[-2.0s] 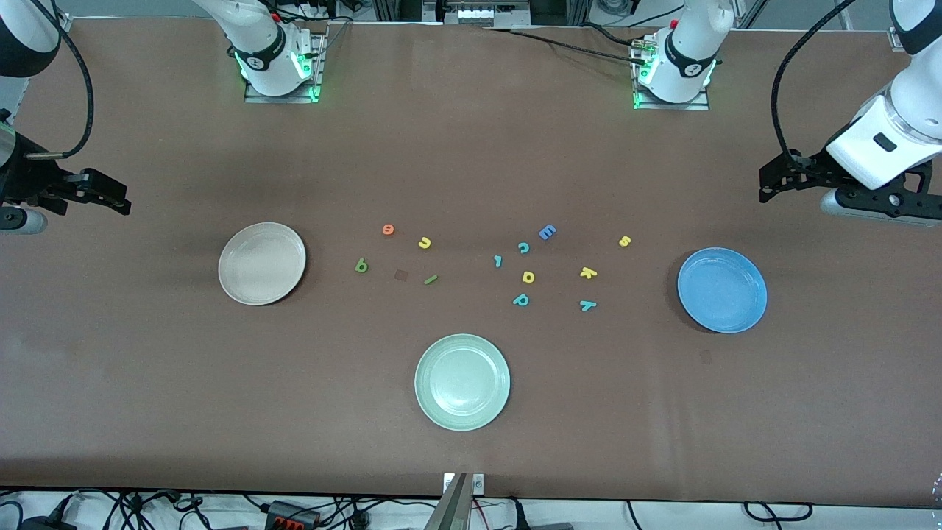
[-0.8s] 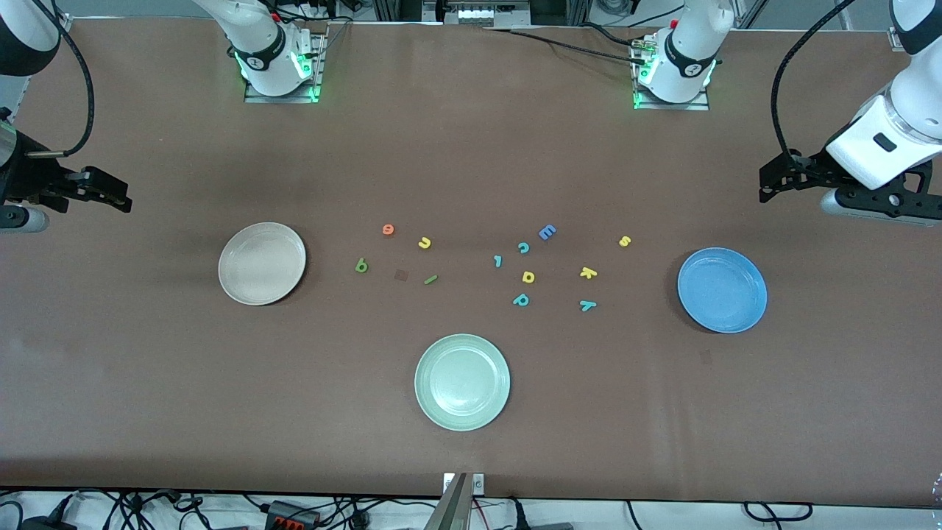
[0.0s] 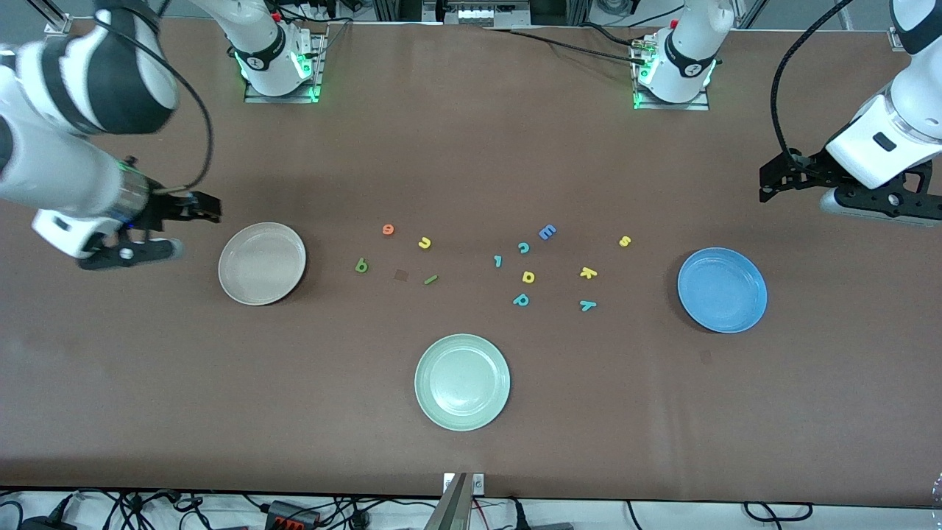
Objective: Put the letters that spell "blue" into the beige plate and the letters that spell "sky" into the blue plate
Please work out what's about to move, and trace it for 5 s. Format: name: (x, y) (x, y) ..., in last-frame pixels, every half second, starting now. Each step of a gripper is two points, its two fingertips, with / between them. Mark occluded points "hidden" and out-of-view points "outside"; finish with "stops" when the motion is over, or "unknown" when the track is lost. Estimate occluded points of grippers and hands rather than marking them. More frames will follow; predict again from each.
robot's right gripper: (165, 226)/(217, 218) (255, 242)/(299, 231) (312, 262)/(354, 256) (323, 268)/(363, 274) (320, 265)/(358, 277) (319, 263)/(357, 277) (336, 257)/(372, 272) (340, 260)/(374, 275) stops

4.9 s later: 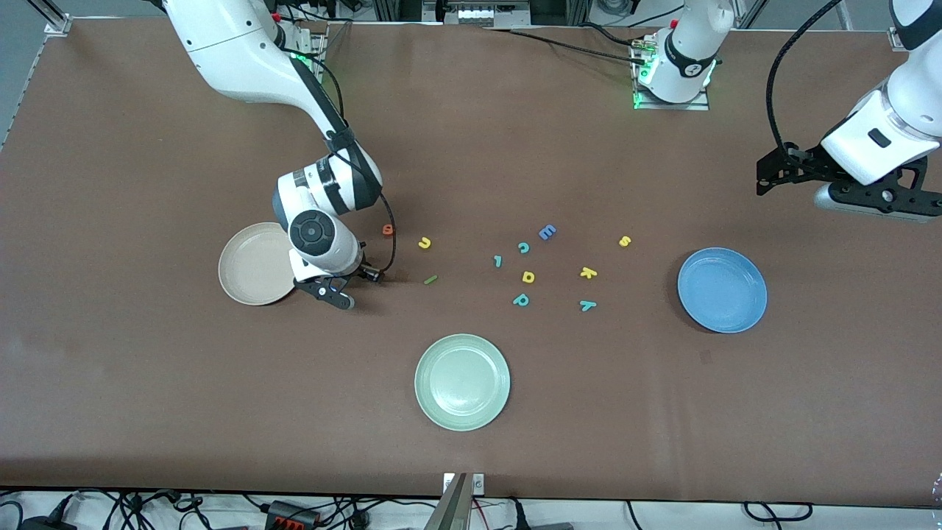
robot's left gripper: (760, 190)/(819, 199) (745, 194)/(802, 203) (678, 218)/(726, 231) (628, 253)/(664, 279) (589, 282)/(616, 313) (575, 284)/(599, 313) (581, 294)/(597, 316) (585, 304)/(591, 312) (626, 292)/(631, 298) (696, 280)/(701, 284) (721, 276)/(730, 281)
robot's right gripper: (345, 263)/(372, 277) (345, 263)/(372, 277) (346, 264)/(372, 276) (347, 264)/(371, 276) (348, 265)/(370, 275) (353, 267)/(366, 273) (355, 268)/(365, 272) (348, 265)/(358, 269) (298, 261)/(309, 265) (281, 254)/(292, 256) (271, 250)/(282, 252)

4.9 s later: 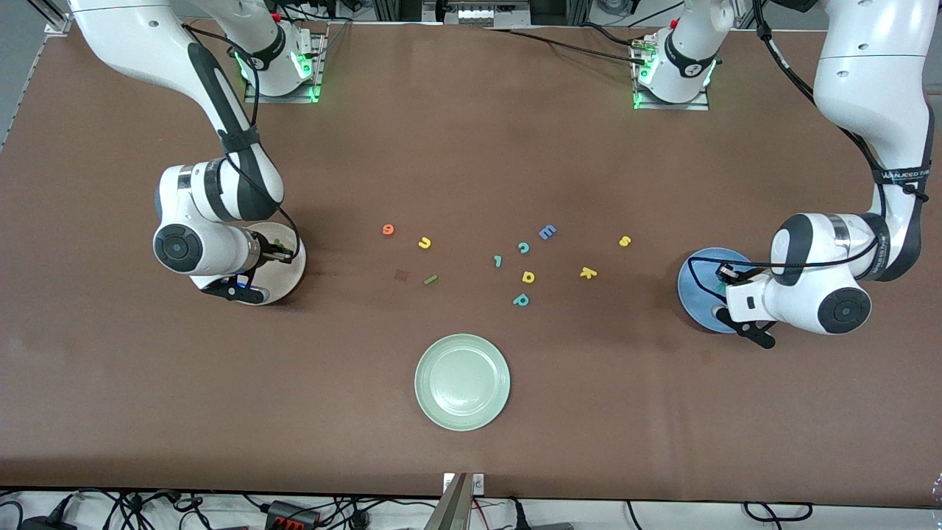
robot's left gripper: (722, 276)/(729, 281) (695, 268)/(724, 285) (624, 259)/(662, 275) (562, 250)/(601, 261) (564, 257)/(600, 266) (570, 266)/(604, 276) (574, 269)/(596, 275) (588, 275)/(603, 279) (657, 274)/(674, 279) (706, 267)/(722, 271) (673, 253)/(710, 263)
robot's right gripper: (271, 250)/(282, 253) (271, 252)/(282, 254) (255, 261)/(268, 263) (255, 266)/(295, 266) (329, 266)/(370, 259) (372, 263)/(410, 275) (398, 264)/(429, 286) (409, 269)/(432, 291) (421, 268)/(438, 285) (430, 277)/(432, 280) (406, 279)/(409, 282)

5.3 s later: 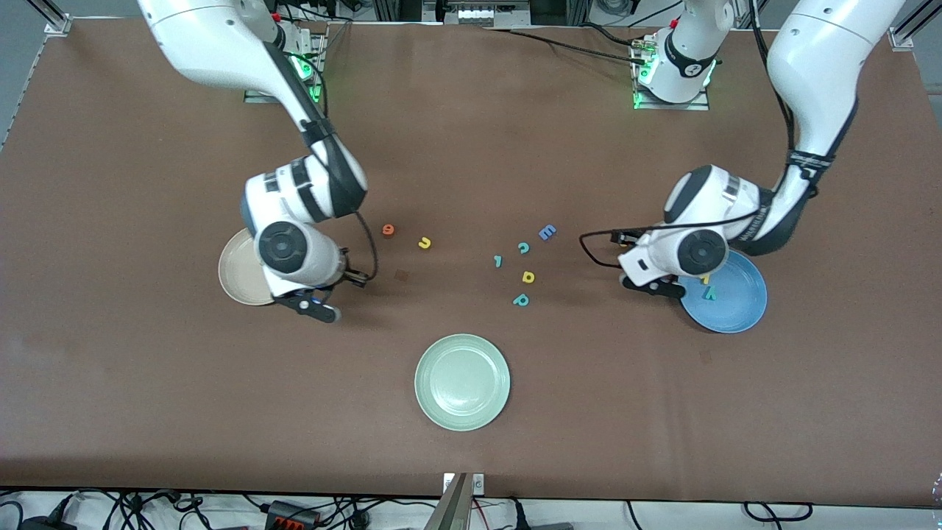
robot's left gripper: (623, 237)/(662, 244) (600, 221)/(635, 236) (615, 230)/(641, 249) (618, 233)/(633, 244) (620, 236)/(629, 243) (624, 239)/(631, 245) (656, 253)/(665, 258) (705, 270)/(713, 275) (691, 269)/(717, 285) (688, 270)/(726, 294) (685, 274)/(724, 299)
robot's right gripper: (344, 273)/(348, 274) (288, 260)/(292, 261) (278, 250)/(282, 251) (264, 252)/(286, 257) (312, 240)/(352, 240) (356, 233)/(394, 233) (363, 229)/(400, 229) (371, 230)/(403, 231) (374, 230)/(401, 232) (382, 232)/(393, 232) (371, 236)/(382, 237)

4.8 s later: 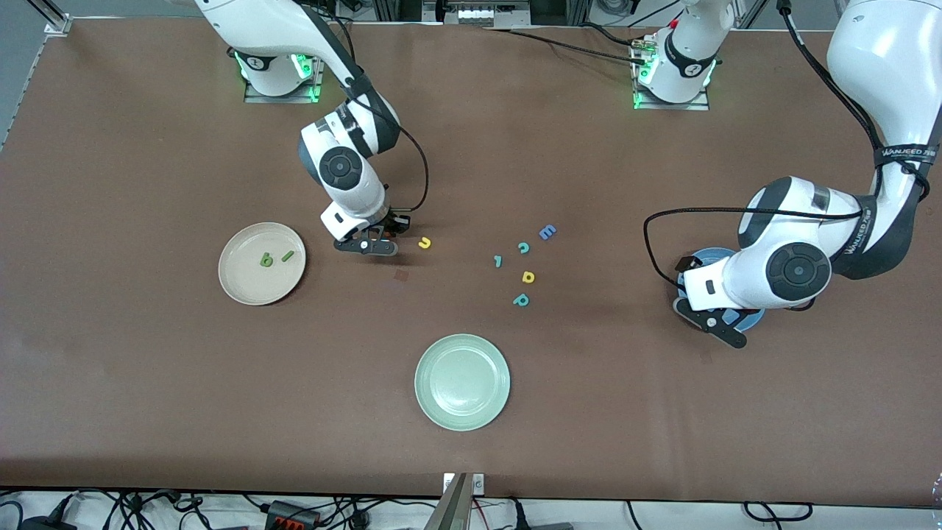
robot's left gripper: (687, 274)/(726, 299) (680, 268)/(720, 292) (673, 269)/(718, 287) (681, 253)/(732, 268) (701, 232)/(760, 237) (763, 234)/(822, 234) (768, 195)/(827, 198) stops
robot's right gripper: (382, 232)/(392, 233) (326, 249)/(337, 250) (257, 262)/(268, 262) (243, 263)/(254, 262) (232, 264)/(253, 262) (272, 273)/(312, 268) (365, 256)/(405, 255) (403, 239)/(437, 253) (409, 236)/(440, 252) (409, 232)/(440, 248) (421, 240)/(430, 245)

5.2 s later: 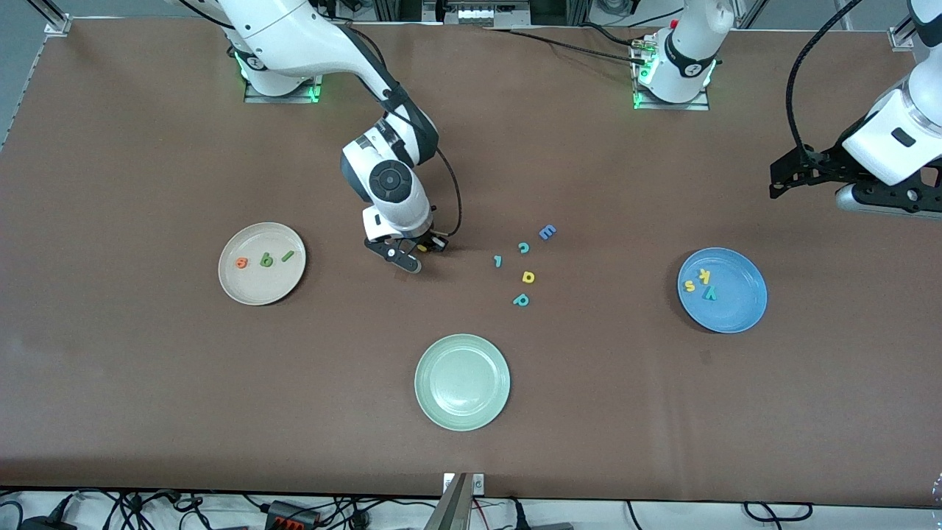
robot's right gripper: (420, 242)/(429, 247) (355, 254)/(365, 258) (279, 252)/(290, 254) (257, 239)/(268, 240) (251, 241)/(272, 242) (177, 250)/(222, 254) (93, 252)/(146, 254) (36, 244)/(97, 246) (27, 221)/(88, 222) (42, 201)/(101, 203) (44, 198)/(102, 200)

